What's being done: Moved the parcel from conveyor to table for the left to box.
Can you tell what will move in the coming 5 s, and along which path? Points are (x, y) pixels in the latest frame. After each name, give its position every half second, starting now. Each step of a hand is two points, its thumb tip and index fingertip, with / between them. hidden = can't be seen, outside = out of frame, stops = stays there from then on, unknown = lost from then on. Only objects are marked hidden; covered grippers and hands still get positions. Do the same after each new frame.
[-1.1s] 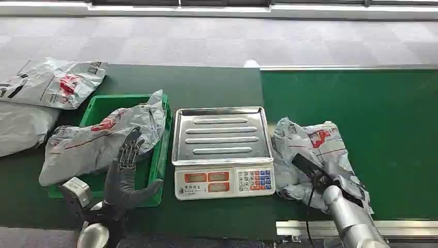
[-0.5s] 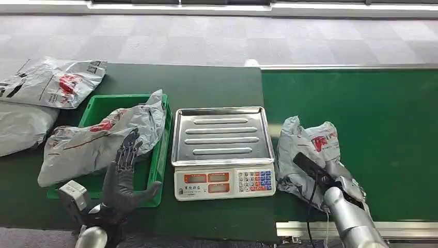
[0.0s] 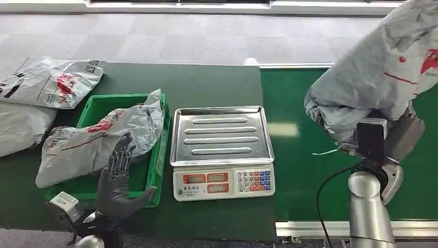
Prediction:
grey plastic parcel with red print: (378, 79) (284, 81) (209, 101) (204, 128) (208, 131) (209, 131) (210, 131) (209, 130) (207, 123) (206, 116) (205, 109)
left robot hand: (154, 188)/(128, 134) (162, 181)/(138, 125) (168, 173)/(146, 119) (167, 173)/(146, 119) (165, 171)/(142, 117) (158, 125)/(114, 66) (187, 114)/(161, 59) (214, 140)/(240, 109) (215, 134)/(236, 106) (217, 128)/(232, 104) (219, 122)/(229, 101)
right robot hand: (376, 111)/(401, 100) (294, 98)/(308, 83) (223, 105)/(231, 89) (215, 125)/(220, 113) (214, 129)/(211, 115) (233, 95)/(257, 50) (286, 97)/(336, 69) (337, 125)/(419, 113) (336, 130)/(417, 118) (335, 135)/(415, 123) (334, 140)/(413, 128)

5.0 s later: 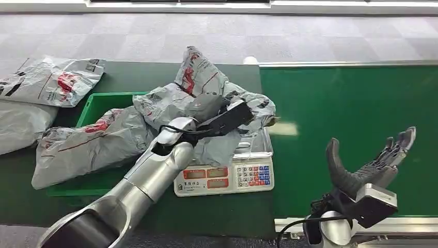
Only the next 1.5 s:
grey plastic parcel with red print: (205, 109) (183, 69) (129, 65) (106, 100)
left robot hand: (219, 122)/(229, 101) (181, 76)/(175, 53) (126, 72)/(107, 47) (106, 109)/(88, 93)
right robot hand: (334, 140)/(413, 128) (343, 150)/(426, 141) (345, 154)/(428, 146) (337, 151)/(415, 140)

